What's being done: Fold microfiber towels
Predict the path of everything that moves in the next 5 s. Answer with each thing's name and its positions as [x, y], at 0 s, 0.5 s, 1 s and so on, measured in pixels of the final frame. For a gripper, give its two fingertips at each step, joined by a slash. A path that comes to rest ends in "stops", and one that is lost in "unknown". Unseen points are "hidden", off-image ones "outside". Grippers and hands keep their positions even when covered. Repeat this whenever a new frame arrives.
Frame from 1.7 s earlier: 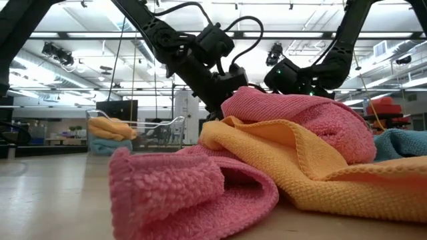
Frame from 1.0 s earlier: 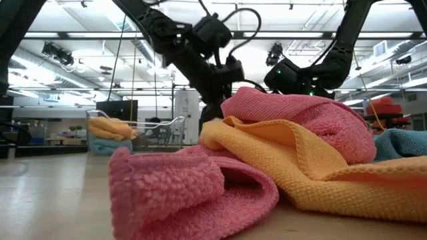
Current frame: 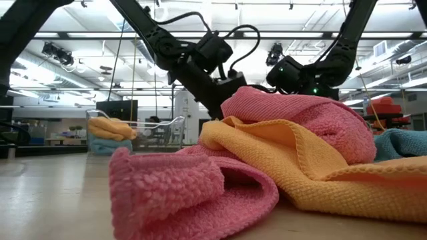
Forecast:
robot's left gripper: [246, 127]/[247, 131] [252, 130]/[253, 134] [251, 132]/[252, 135] [251, 132]/[251, 136] [250, 132]/[251, 136] [250, 133]/[251, 137] [241, 133]/[241, 137] [237, 146]/[237, 148] stops
robot's right gripper: [257, 156]/[258, 155] [260, 153]/[261, 152] [256, 112]/[257, 113] [249, 120]/[249, 120] [242, 116]/[244, 115] [251, 143]/[253, 140] [252, 146]/[254, 144] [250, 140]/[253, 138] [252, 125]/[256, 124] [261, 128]/[265, 126] [246, 125]/[251, 125]

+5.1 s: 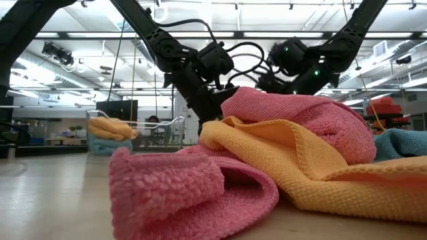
robot's left gripper: [237, 146]/[237, 148] [237, 146]/[237, 148] [236, 146]/[236, 149] [232, 149]/[232, 152] [233, 128]/[233, 130] [236, 135]/[236, 137] [233, 135]/[233, 137] [233, 135]/[233, 137] [227, 136]/[226, 137] [223, 132]/[221, 134] [239, 111]/[238, 117]
robot's right gripper: [250, 133]/[255, 132] [266, 140]/[270, 137] [241, 126]/[246, 125] [243, 159]/[248, 157] [242, 121]/[246, 119] [253, 131]/[247, 120] [258, 132]/[244, 117] [268, 158]/[251, 142] [262, 159]/[254, 150] [257, 140]/[256, 138] [276, 117]/[275, 116]

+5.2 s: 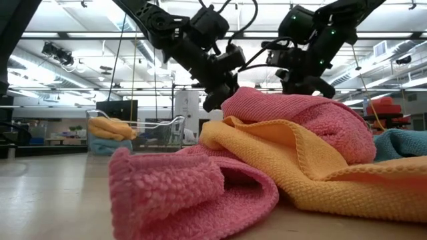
green microfiber towel: hidden [263, 85] [261, 81] [240, 73] [193, 78] [148, 86] [130, 87] [132, 90] [139, 95] [147, 99] [151, 101]
robot's left gripper: [247, 103]/[246, 113] [259, 86]/[260, 99] [259, 87]/[260, 97] [250, 87]/[251, 90] [199, 79]/[199, 79] [139, 96]/[139, 98] [129, 84]/[129, 86] [132, 99]/[131, 102] [158, 112]/[157, 114] [152, 111]/[152, 112] [152, 111]/[152, 111]
robot's right gripper: [279, 114]/[277, 113] [268, 96]/[268, 95] [262, 81]/[261, 81] [259, 72]/[256, 72] [263, 74]/[260, 73] [263, 75]/[261, 74] [263, 74]/[260, 74] [259, 69]/[257, 69] [260, 71]/[258, 71] [283, 88]/[277, 92] [277, 87]/[273, 90]

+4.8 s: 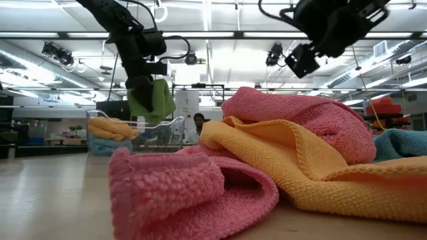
green microfiber towel: [151, 101] [151, 101] [155, 100] [156, 103] [155, 107] [156, 110] [155, 120] [152, 127] [154, 127] stops
robot's left gripper: [152, 111]/[152, 111] [152, 111]/[152, 111] [156, 110]/[156, 110] [153, 126]/[153, 126] [152, 125]/[152, 124] [160, 117]/[161, 116] [153, 127]/[153, 126] [150, 130]/[149, 131] [151, 128]/[150, 130] [151, 130]/[150, 135] [151, 130]/[147, 137]
robot's right gripper: [316, 52]/[295, 69] [265, 90]/[265, 90] [262, 100]/[262, 99] [264, 101]/[264, 100] [264, 100]/[263, 100] [261, 98]/[260, 97] [262, 99]/[261, 98] stops

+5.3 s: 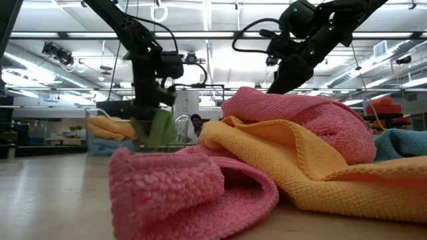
green microfiber towel: [153, 129] [156, 125] [158, 121] [159, 125] [159, 133] [159, 136] stops
robot's left gripper: [150, 131]/[148, 134] [156, 129]/[157, 128] [158, 124]/[159, 122] [161, 133]/[162, 131] [159, 135]/[160, 134] [157, 149]/[158, 147] [155, 151]/[159, 146] [154, 145]/[160, 138] [152, 146]/[158, 140] [153, 145]/[158, 140] [150, 139]/[154, 136]

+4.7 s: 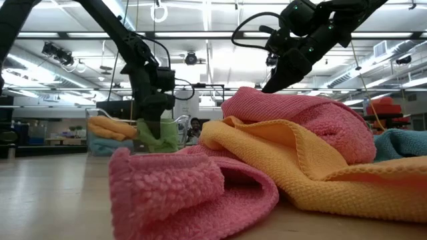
robot's left gripper: [153, 142]/[157, 138] [152, 139]/[157, 136] [158, 127]/[161, 125] [161, 116]/[160, 113] [157, 133]/[158, 134] [159, 130]/[159, 130] [172, 109]/[171, 109] [186, 80]/[183, 77] [177, 94]/[172, 89] [176, 127]/[171, 125] [162, 160]/[156, 161]

